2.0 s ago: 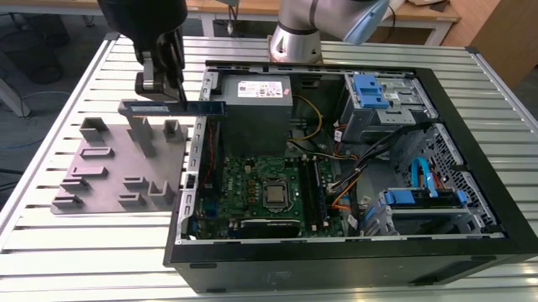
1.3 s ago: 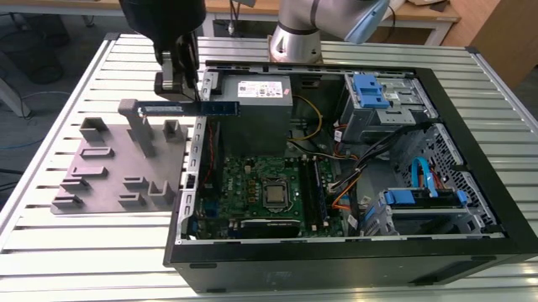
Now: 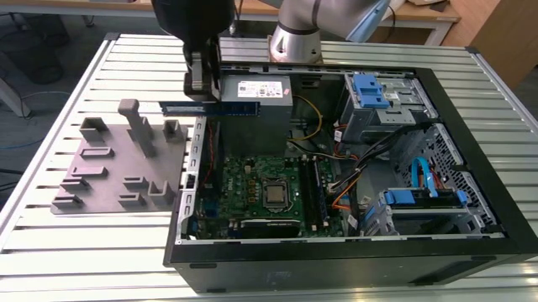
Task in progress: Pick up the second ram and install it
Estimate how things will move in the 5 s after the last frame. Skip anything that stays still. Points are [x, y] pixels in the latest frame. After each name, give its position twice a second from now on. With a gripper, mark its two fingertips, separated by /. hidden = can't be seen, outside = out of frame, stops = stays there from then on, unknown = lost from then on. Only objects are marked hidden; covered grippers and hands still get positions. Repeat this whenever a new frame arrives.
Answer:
blue RAM stick: [209, 108] [216, 108] [222, 108] [228, 108] [234, 108] [241, 108] [248, 109] [255, 109] [263, 109] [272, 109] [281, 110]
gripper: [215, 109]/[214, 111] [221, 109]/[220, 111] [225, 109]/[225, 111] [229, 109]/[229, 111] [236, 109]/[236, 111] [246, 109]/[246, 111] [253, 110]/[253, 112] [260, 110]/[260, 112] [268, 110]/[268, 112] [275, 110]/[276, 112] [284, 110]/[285, 112]

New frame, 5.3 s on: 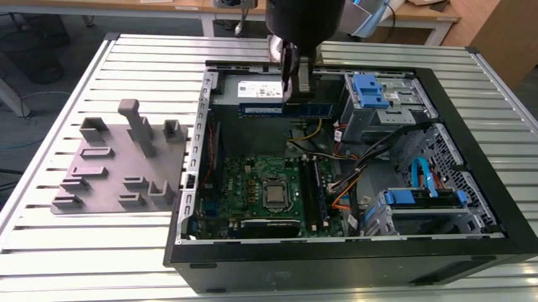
blue RAM stick: [286, 110] [296, 110] [305, 110] [315, 110] [324, 110] [333, 110] [343, 111] [354, 112] [355, 112] [353, 114] [347, 117]
gripper: [290, 111]/[290, 112] [298, 111]/[299, 113] [307, 111]/[307, 113] [315, 111]/[315, 113] [324, 111]/[324, 113] [334, 111]/[335, 113] [345, 111]/[346, 113] [355, 112]/[356, 114] [356, 113]/[356, 115] [356, 113]/[356, 115] [351, 115]/[352, 117]

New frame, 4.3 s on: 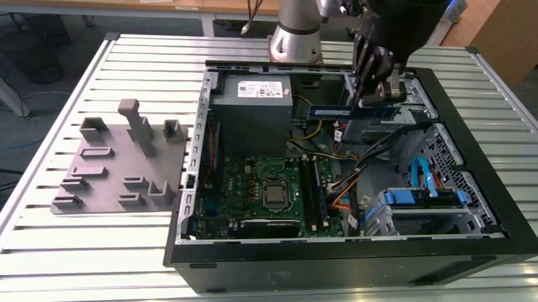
blue RAM stick: [356, 112] [349, 116] [343, 119] [336, 122] [334, 124] [332, 126] [330, 128] [327, 133] [326, 137] stops
gripper: [356, 113]/[356, 115] [354, 114]/[354, 116] [346, 118]/[347, 120] [339, 123]/[340, 125] [336, 126]/[336, 128] [335, 125]/[336, 127] [332, 127]/[332, 129] [331, 133]/[331, 135] [329, 137]/[330, 139] stops

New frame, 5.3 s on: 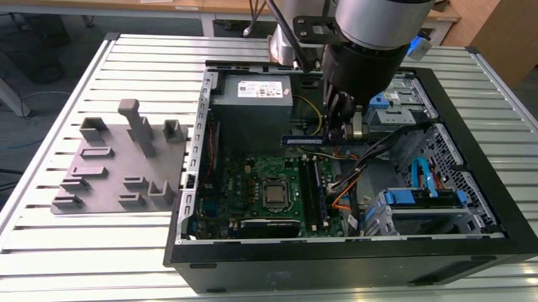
blue RAM stick: [324, 141] [324, 142] [323, 143] [322, 144] [322, 146] [321, 147] [321, 148] [320, 149] [320, 151] stops
gripper: [328, 141]/[329, 143] [328, 142]/[328, 144] [327, 144]/[328, 146] [327, 145]/[327, 147] [326, 146]/[327, 148] [326, 147]/[326, 149] [326, 148]/[326, 150] [325, 150]/[325, 152] stops

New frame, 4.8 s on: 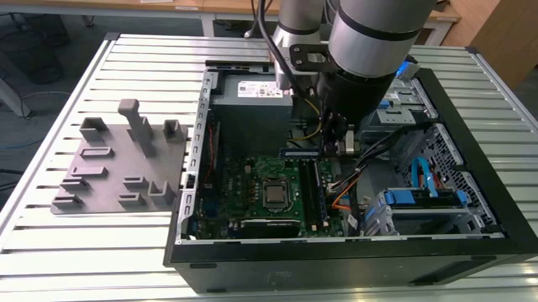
blue RAM stick: [319, 153] [318, 154] [317, 155] [317, 157] [317, 158] [316, 159] [316, 160] [315, 162] [315, 163] [314, 164] [312, 167]
gripper: [324, 153]/[324, 155] [323, 154]/[324, 156] [323, 156]/[323, 158] [323, 157]/[323, 159] [322, 158]/[323, 160] [322, 159]/[322, 161] [322, 160]/[322, 162] [321, 161]/[322, 163] [321, 162]/[321, 164] stops

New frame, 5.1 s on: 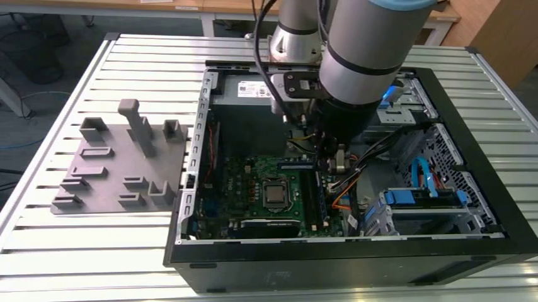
blue RAM stick: [312, 167] [303, 167] stops
gripper: [318, 166]/[319, 168] [308, 167]/[308, 169] stops

